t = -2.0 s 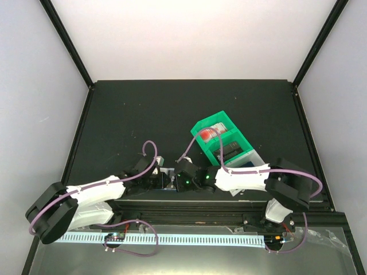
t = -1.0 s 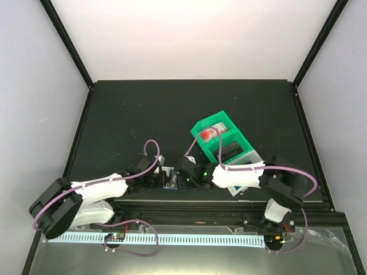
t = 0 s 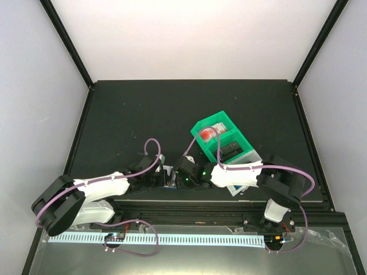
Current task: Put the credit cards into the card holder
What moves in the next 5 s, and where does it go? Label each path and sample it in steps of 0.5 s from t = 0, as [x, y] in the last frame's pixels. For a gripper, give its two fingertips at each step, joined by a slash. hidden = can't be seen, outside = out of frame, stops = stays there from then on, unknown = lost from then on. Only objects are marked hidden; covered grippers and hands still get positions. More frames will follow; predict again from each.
blue card holder: [171, 178] [171, 178] [171, 178] [171, 178] [171, 178] [171, 177] [174, 176] [178, 174] stops
robot's left gripper: [168, 178]/[168, 178] [168, 178]/[168, 178] [168, 179]/[168, 179] [168, 178]/[169, 178] [168, 178]/[169, 178] [164, 178]/[168, 178] [155, 178]/[163, 177] [155, 178]/[162, 178] [156, 179]/[162, 178] [151, 177]/[157, 176] [157, 173]/[165, 172]
robot's right gripper: [176, 181]/[182, 181] [176, 178]/[182, 179] [175, 179]/[181, 180] [176, 179]/[181, 180] [176, 178]/[178, 180] [175, 178]/[175, 178] [181, 176]/[181, 176] [181, 175]/[187, 175] [171, 172]/[178, 172] [165, 176]/[174, 176] [174, 158]/[183, 157]

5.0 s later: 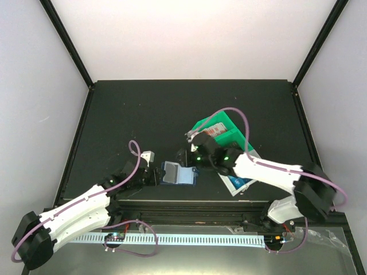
green and white card bin: [228, 152] [228, 152] [228, 152] [226, 150] [223, 146] [221, 143] stops
blue credit card: [243, 175] [243, 175] [243, 175] [240, 173] [235, 169] [232, 166] [231, 167] [230, 167] [228, 168] stops
blue credit card: [243, 175] [243, 175] [243, 175] [240, 173] [235, 169] [232, 166] [231, 167] [230, 167] [228, 168] stops
robot's left gripper: [157, 173]/[165, 172] [168, 171]/[178, 172] [177, 175]/[186, 175] [190, 176]/[200, 176] [196, 172]/[206, 171] [203, 172]/[211, 171] [207, 171]/[212, 171] [213, 172]/[218, 172] [211, 175]/[214, 176] stops
robot's right gripper: [174, 157]/[183, 156] [217, 149]/[228, 147] [232, 167]/[241, 167] [236, 168]/[246, 169] [230, 157]/[240, 158] [226, 162]/[232, 162] [226, 164]/[231, 164] [223, 165]/[228, 165] [218, 168]/[223, 169] [215, 169]/[220, 169] [221, 165]/[221, 165]

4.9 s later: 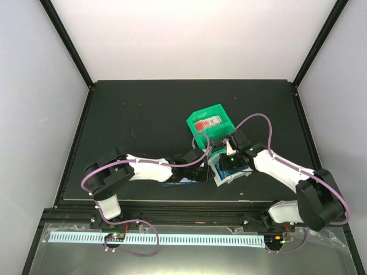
blue credit card: [227, 167] [224, 164] [221, 155] [214, 157] [208, 154] [205, 151] stops
blue credit card: [227, 167] [224, 164] [221, 155] [214, 157] [208, 154] [205, 151] [207, 152] [206, 152] [204, 150] [204, 151] [207, 152]
robot's left gripper: [210, 175]/[214, 175] [208, 170]/[215, 170] [210, 166]/[220, 166] [213, 161]/[215, 161] [208, 158]/[208, 158] [204, 155]/[204, 155] [207, 156]/[207, 156] [206, 156]/[206, 156] [205, 154]/[205, 154] stops
robot's right gripper: [220, 166]/[220, 166] [226, 160]/[226, 160] [223, 150]/[223, 150] [216, 152]/[216, 152] [216, 150]/[220, 151] [215, 156]/[218, 155] [214, 155]/[216, 154] [215, 154]/[218, 153] [213, 152]/[214, 152] [209, 153]/[209, 153] [211, 153]/[211, 153]

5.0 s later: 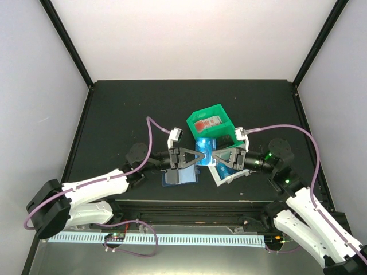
blue credit card: [204, 152] [194, 150] [182, 161] [181, 166] [171, 169] [161, 173] stops
blue credit card: [208, 152] [217, 141] [227, 165] [226, 167] [217, 161] [187, 165] [181, 172] [178, 173] [171, 174] stops
robot's left gripper: [203, 155]/[203, 154] [193, 153]/[193, 153] [182, 165]/[182, 165] [181, 169]/[181, 169] [170, 172]/[170, 172] [160, 177]/[161, 177] stops
robot's right gripper: [212, 153]/[212, 153] [222, 142]/[222, 142] [228, 166]/[228, 166] [228, 167]/[228, 168] [219, 160]/[219, 160] [189, 166]/[189, 166] [184, 172]/[184, 172] [181, 173]/[181, 173] [173, 175]/[173, 175] [174, 172]/[180, 174] [170, 175]/[176, 177]

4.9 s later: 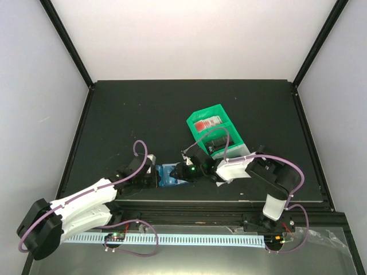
blue card holder: [176, 174] [176, 174] [177, 174] [178, 174] [178, 174] [178, 174] [178, 174] [176, 174] [170, 177] [163, 180] [159, 181]
blue credit card: [159, 175] [159, 175] [162, 171] [165, 168] [164, 172] [163, 175] [162, 175] [159, 174] [150, 171] [144, 169] hidden
blue credit card: [169, 175] [169, 175] [170, 175] [170, 175] [170, 175] [170, 175] [169, 175] [167, 175] [162, 179] [154, 181] [150, 182]
robot's left gripper: [160, 179]/[160, 179] [157, 177]/[158, 177] [164, 168]/[165, 168] [165, 170]/[165, 170] [164, 177]/[164, 177] [163, 178]/[163, 178] [163, 178]/[163, 178] [159, 178]/[160, 177] [150, 174]/[151, 174] [144, 172]/[145, 172] [138, 172]/[139, 172]
robot's right gripper: [170, 175]/[176, 177] [172, 170]/[180, 171] [186, 165]/[195, 165] [182, 173]/[188, 172] [181, 174]/[189, 172] [182, 173]/[183, 173] [173, 173]/[173, 173] [167, 175]/[168, 175] [154, 179]/[160, 178] [157, 175]/[162, 173] [170, 176]/[174, 176]

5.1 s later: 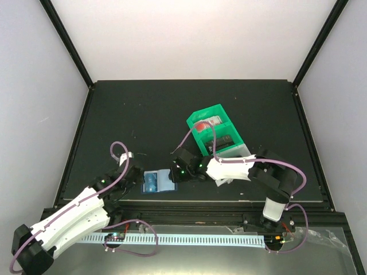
blue card holder: [159, 181] [166, 181] [176, 180] [187, 179] [193, 179] [194, 179] [189, 179] [189, 180] [188, 180] stops
blue credit card: hidden hidden [150, 177] [155, 178] [161, 179] [165, 180] stops
blue credit card: [150, 182] [157, 182] [166, 182] [178, 182] [184, 182] [186, 181] [180, 181] [180, 182] [179, 182] [177, 182] [176, 182]
robot's left gripper: [137, 173]/[138, 173] [134, 179]/[135, 179] [145, 180]/[145, 180] [154, 183]/[155, 183] [161, 182]/[162, 181] [165, 184]/[166, 184] stops
robot's right gripper: [169, 176]/[173, 176] [169, 176]/[174, 176] [171, 173]/[178, 172] [176, 180]/[183, 179] [195, 178]/[204, 178] [198, 178]/[202, 178] [189, 178]/[191, 178] [184, 175]/[193, 174] [189, 179]/[200, 179] [180, 179]/[190, 179] [167, 181]/[175, 182]

